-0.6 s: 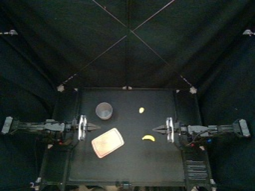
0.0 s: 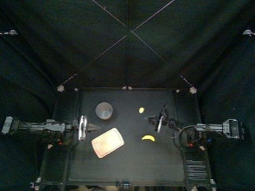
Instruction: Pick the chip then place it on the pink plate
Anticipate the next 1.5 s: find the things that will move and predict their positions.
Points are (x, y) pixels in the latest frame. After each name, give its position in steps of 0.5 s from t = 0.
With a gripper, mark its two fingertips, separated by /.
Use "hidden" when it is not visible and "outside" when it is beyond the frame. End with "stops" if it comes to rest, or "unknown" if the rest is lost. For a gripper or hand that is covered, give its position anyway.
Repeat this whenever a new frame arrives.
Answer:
right gripper: (144, 119)/(145, 117) (144, 116)/(145, 111) (139, 113)/(142, 109) (139, 112)/(141, 109)

